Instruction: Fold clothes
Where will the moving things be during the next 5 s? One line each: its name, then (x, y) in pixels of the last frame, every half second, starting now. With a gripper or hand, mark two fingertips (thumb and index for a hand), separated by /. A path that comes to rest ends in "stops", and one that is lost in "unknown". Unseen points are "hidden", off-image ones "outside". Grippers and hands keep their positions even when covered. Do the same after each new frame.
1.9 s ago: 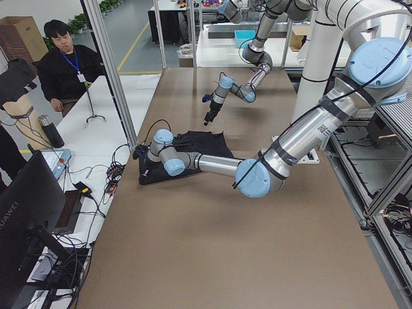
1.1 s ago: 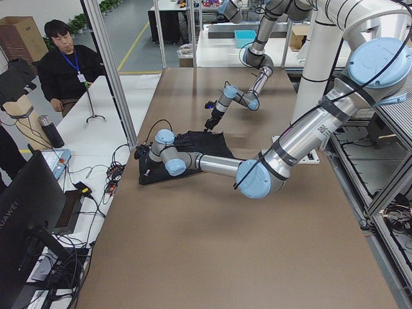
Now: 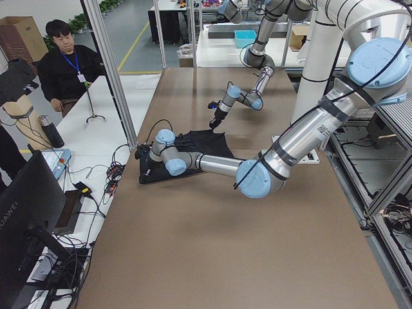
black garment: (185, 156) (192, 153) (199, 150) (205, 148) stops
left gripper: (147, 176)/(145, 173) (148, 178)/(146, 175) (149, 179)/(147, 177) (149, 181)/(147, 179) (151, 183)/(149, 180) (152, 184)/(150, 181) (154, 185)/(152, 182) stops
right gripper: (210, 131)/(212, 131) (217, 129)/(218, 130) (223, 127)/(225, 128) (230, 126)/(232, 126) (225, 129)/(227, 130) (218, 133)/(221, 133) (212, 136)/(215, 137) (213, 134)/(216, 134) (214, 131)/(217, 132) (219, 131)/(221, 131) (229, 134)/(231, 134)

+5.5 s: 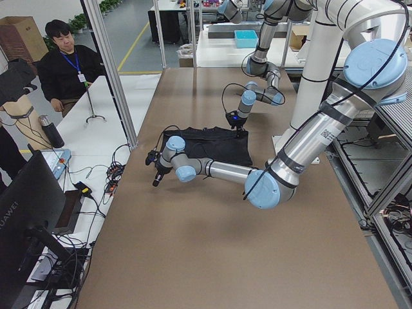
right gripper: (238, 137)/(240, 137) (240, 137)/(243, 137) (242, 137)/(245, 136) (242, 136)/(245, 135) (241, 135)/(244, 135) (241, 134)/(243, 134) (241, 130)/(243, 130) (238, 128)/(240, 128) (226, 129)/(229, 128) (215, 130)/(218, 129) (205, 130)/(209, 129)

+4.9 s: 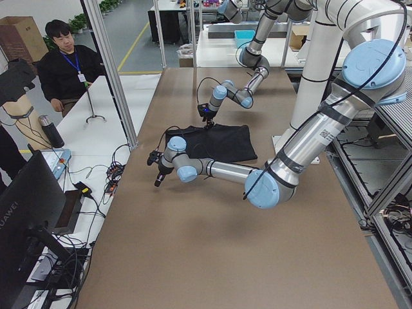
left gripper: (157, 187)/(155, 185) (157, 187)/(155, 185) (157, 187)/(155, 185) (157, 187)/(155, 185) (158, 187)/(156, 184) (159, 186)/(157, 183) (163, 180)/(161, 177) (167, 175)/(165, 173) (172, 176)/(171, 174) (180, 175)/(179, 172) (188, 174)/(187, 171)
right gripper: (207, 130)/(210, 129) (201, 132)/(204, 130) (196, 133)/(199, 132) (191, 133)/(194, 132) (189, 129)/(192, 128) (186, 126)/(189, 125) (186, 121)/(189, 120) (186, 118)/(189, 117) (186, 118)/(189, 117) (188, 117)/(191, 116) (191, 117)/(194, 116)

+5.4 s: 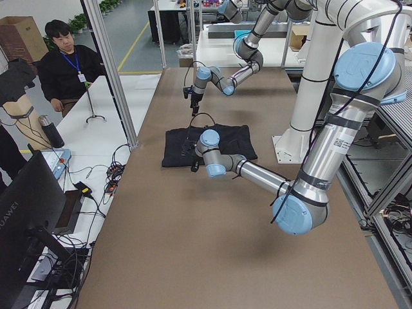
left gripper: (194, 173)/(192, 170) (218, 171)/(216, 168) (237, 169)/(234, 165) (243, 167)/(241, 163) (250, 164)/(247, 161) (256, 163)/(252, 159) (255, 161)/(252, 158) (255, 160)/(252, 157) stops
right gripper: (193, 117)/(196, 116) (201, 115)/(203, 115) (206, 115)/(208, 116) (207, 116)/(208, 116) (207, 117)/(209, 117) (207, 117)/(209, 118) stops

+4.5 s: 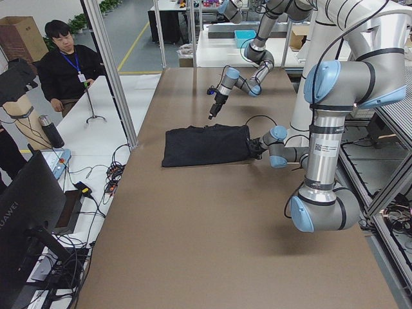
black garment: (209, 145) (208, 145) (203, 144) (200, 143) stops
green-handled reacher tool: (91, 103) (89, 103) (82, 102) (76, 104) (70, 109) stops
left gripper: (254, 159)/(253, 158) (253, 157)/(252, 156) (247, 140)/(245, 139) (243, 132)/(242, 130) stops

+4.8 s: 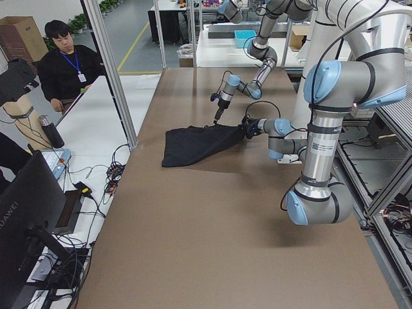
green-handled reacher tool: (68, 109) (68, 109) (69, 106) (76, 101) (83, 100) (85, 103) (80, 109) (75, 119) (69, 134) (63, 149) (61, 157)
right gripper: (214, 124)/(216, 124) (215, 124)/(216, 125) (215, 124)/(217, 125) (213, 121)/(215, 122) (208, 117)/(210, 118) stops
hand on the left: (63, 106)/(61, 111) (63, 106)/(61, 111) (63, 106)/(61, 111) (66, 101)/(65, 106) (72, 86)/(75, 93) (73, 81)/(76, 88) (66, 88)/(68, 92) (67, 97)/(70, 102) (71, 110)/(75, 116) (75, 124)/(80, 131) (72, 131)/(77, 138)
hand on the right: (83, 88)/(85, 90) (83, 87)/(85, 89) (84, 85)/(86, 88) (84, 80)/(85, 85) (82, 73)/(83, 79) (80, 74)/(83, 80) (79, 84)/(83, 89) (80, 87)/(83, 91) (81, 89)/(83, 93) (83, 91)/(82, 95) (83, 93)/(82, 96)

